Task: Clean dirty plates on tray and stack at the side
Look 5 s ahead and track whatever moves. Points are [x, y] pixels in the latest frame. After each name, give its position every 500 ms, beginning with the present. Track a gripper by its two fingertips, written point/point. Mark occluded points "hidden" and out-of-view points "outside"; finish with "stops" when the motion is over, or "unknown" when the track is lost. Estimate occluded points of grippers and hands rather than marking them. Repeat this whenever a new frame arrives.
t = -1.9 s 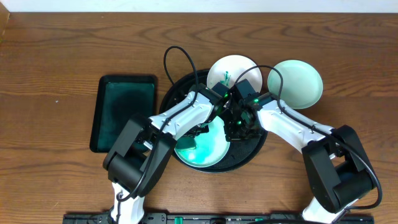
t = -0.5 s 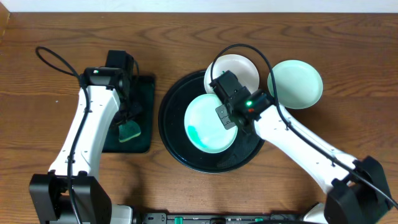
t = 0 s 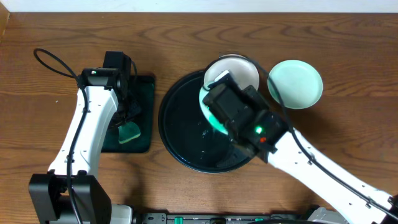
mint green plate: [225, 107] [246, 103] [246, 103] [239, 100] [236, 105] [241, 91] [246, 78] [302, 70] [311, 77] [300, 82] [295, 83]
robot's right gripper: [245, 93]/[245, 93] [250, 89]/[250, 89] [247, 89]/[247, 89] [238, 90]/[238, 90] [239, 90]/[239, 90] [240, 98]/[240, 98] [267, 73]/[267, 73] [343, 68]/[343, 68] [347, 82]/[347, 82] [330, 86]/[330, 86] [302, 83]/[312, 87]

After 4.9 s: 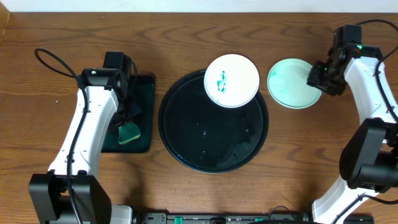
white plate: [232, 81] [232, 81] [232, 81] [229, 84] [222, 95] [213, 109] [209, 117] [210, 117] [211, 116] [201, 119] [200, 119]
green sponge: [127, 128] [128, 128] [128, 128] [129, 128] [129, 128] [142, 125] [172, 120] [196, 119] [220, 119] [201, 124] [191, 123]
robot's left gripper: [120, 122]/[121, 122] [121, 122]/[123, 122] [121, 122]/[123, 122] [122, 122]/[123, 122] [122, 122]/[123, 122] [132, 118]/[133, 118] [176, 117]/[177, 117] [200, 121]/[201, 120] [222, 116]/[223, 115] [193, 121]/[195, 121] [183, 120]/[185, 119]
robot's right gripper: [308, 83]/[319, 88] [261, 77]/[278, 76] [247, 75]/[262, 73] [251, 78]/[251, 78] [245, 86]/[245, 86] [233, 109]/[233, 109] [231, 111]/[231, 111] [231, 111]/[231, 111] [234, 110]/[234, 110] [227, 114]/[227, 114] [226, 114]/[226, 114]

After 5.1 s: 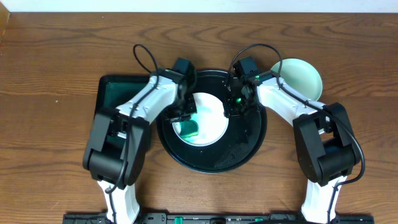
white plate: [200, 119] [208, 116] [208, 116] [203, 119] [198, 122] [196, 121] [196, 118] [197, 117] [198, 120] stops
green sponge: [189, 123] [218, 121] [222, 117] [198, 120] [184, 124] [181, 122] [181, 118] [173, 95] [167, 88] [162, 89] [152, 102]
round black tray: [211, 121] [220, 118] [220, 118] [215, 120] [209, 122] stops
robot's left gripper: [186, 119]/[187, 119] [218, 119]/[219, 118] [219, 113]/[220, 112] [193, 110]/[194, 109] [175, 123]/[176, 123] [175, 116]/[176, 116] [175, 109]/[176, 109] [170, 94]/[171, 94] [163, 93]/[165, 93] [163, 92]/[165, 92] [146, 97]/[148, 96]

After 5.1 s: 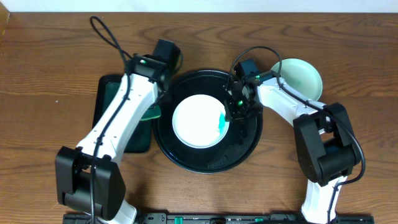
white plate: [201, 121] [205, 123] [210, 108] [221, 96] [225, 92] [221, 97] [219, 99] [219, 102] [219, 105] [220, 106] [236, 97]
green sponge: [149, 106] [141, 111] [142, 113] [136, 114] [127, 117] stops
robot's left gripper: [144, 99]/[145, 98] [134, 104]/[136, 104] [135, 106]/[136, 105] [130, 106]/[132, 106] [121, 111]/[122, 111] stops
robot's right gripper: [227, 119]/[229, 119] [228, 115]/[228, 115] [233, 94]/[233, 94] [234, 82]/[234, 82] [230, 80]/[230, 80] [223, 85]/[223, 85] [221, 88]/[221, 88] [225, 91]/[225, 91] [234, 93]/[234, 93] [232, 97]/[232, 97] [262, 87]/[262, 87]

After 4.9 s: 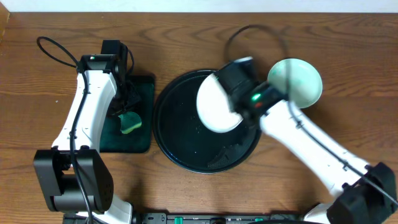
white plate: [222, 102] [291, 75] [301, 84] [296, 82] stops
robot's left gripper: [121, 112]/[123, 111] [121, 112]/[123, 112] [121, 112]/[123, 112] [121, 113]/[123, 112] [114, 110]/[116, 110] [109, 114]/[127, 107] [109, 111]/[132, 103] [120, 95]/[150, 94] [99, 131]/[133, 131] [94, 153]/[129, 153] [94, 153]/[129, 153]
robot's right gripper: [248, 91]/[248, 91] [322, 83]/[322, 83] [327, 93]/[327, 93] [306, 82]/[326, 96] [278, 74]/[300, 79] [246, 93]/[271, 89] [245, 98]/[276, 90] [255, 94]/[289, 79] [283, 110]/[327, 90] [294, 125]/[339, 104] [292, 127]/[337, 106]

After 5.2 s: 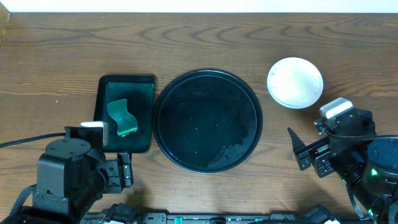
robot's right gripper: [291, 128]/[335, 106] [283, 133]/[324, 109] [284, 143]/[323, 118] [296, 112]/[341, 95] [296, 127]/[339, 114] [293, 126]/[331, 116] [287, 128]/[321, 118] [286, 130]/[317, 126] stops

